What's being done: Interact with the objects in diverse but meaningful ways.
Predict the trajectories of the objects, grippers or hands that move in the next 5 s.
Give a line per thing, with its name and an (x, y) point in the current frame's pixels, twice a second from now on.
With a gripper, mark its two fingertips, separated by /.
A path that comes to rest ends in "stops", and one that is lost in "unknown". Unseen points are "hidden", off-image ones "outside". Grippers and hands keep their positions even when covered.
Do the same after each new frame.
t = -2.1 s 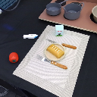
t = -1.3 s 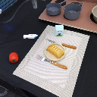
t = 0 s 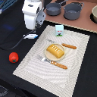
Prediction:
white and blue toy fish: (30, 36) (30, 36) (30, 36) (30, 36) (30, 36) (30, 36) (31, 35) (34, 30) (36, 32) (37, 34) (38, 36)
gripper: (33, 28)/(37, 20) (32, 31)/(35, 23) (31, 33)/(34, 24) (29, 36)/(32, 28) (28, 37)/(31, 29) (28, 37)/(31, 31) (30, 34)/(31, 32) (32, 28)/(33, 25) (33, 32)/(35, 29) (33, 35)/(36, 32) (34, 36)/(37, 33)

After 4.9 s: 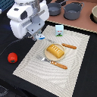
white and blue toy fish: (38, 35) (38, 39) (38, 45) (40, 54) (42, 62) (43, 68) (43, 70) stops
gripper: (34, 36)/(37, 33) (34, 40)/(39, 37) (34, 45)/(39, 42) (36, 55)/(40, 52) (38, 62)/(42, 59) (39, 68)/(43, 65) (37, 70)/(46, 63) (38, 67)/(50, 57) (29, 62)/(41, 52) (20, 63)/(30, 51) (13, 60)/(22, 48)

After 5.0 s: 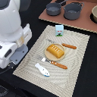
red toy tomato: hidden hidden (13, 58) (13, 58) (13, 58) (14, 57) (14, 57) (14, 57) (22, 46) (34, 34) (46, 26)
gripper: (13, 60)/(22, 48) (6, 58)/(21, 49) outside/(16, 53) outside/(15, 54) (4, 55)/(20, 52) (5, 57)/(20, 55) (4, 59)/(18, 57) (6, 58)/(17, 56) (14, 46)/(23, 44) (27, 33)/(36, 30) (39, 25)/(47, 22)

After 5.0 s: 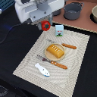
red toy tomato: (46, 26) (55, 22) (63, 27) (68, 31) (72, 35) (74, 38) (74, 39) stops
gripper: (39, 25)/(47, 22) (50, 22)/(57, 18) (58, 27)/(64, 23) (64, 32)/(70, 28) (69, 35)/(74, 31) (70, 39)/(76, 35) (73, 36)/(83, 30) (78, 21)/(89, 14) (74, 9)/(84, 2) (65, 9)/(76, 5) (58, 14)/(71, 13)

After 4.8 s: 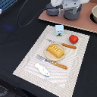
light blue milk carton: (59, 30) (59, 30) (59, 30) (59, 30) (60, 30) (61, 29) (63, 28) (62, 25) (55, 29) (45, 36) (38, 44)
gripper: (61, 12)/(73, 9) (55, 17)/(68, 18) (53, 20)/(66, 22) (54, 23)/(66, 25) (54, 26)/(65, 28) (53, 29)/(64, 31) (58, 26)/(65, 26) (59, 21)/(67, 22) (51, 23)/(59, 25) (41, 31)/(48, 33) (33, 39)/(40, 42)

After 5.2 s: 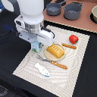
gripper: (31, 40)/(39, 44) (29, 41)/(40, 46) (31, 36)/(44, 41) (36, 30)/(51, 35) (43, 33)/(58, 35) (45, 37)/(60, 34) (48, 40)/(60, 34) (51, 43)/(62, 36) (52, 47)/(62, 40) (51, 51)/(61, 44) (52, 51)/(61, 44)

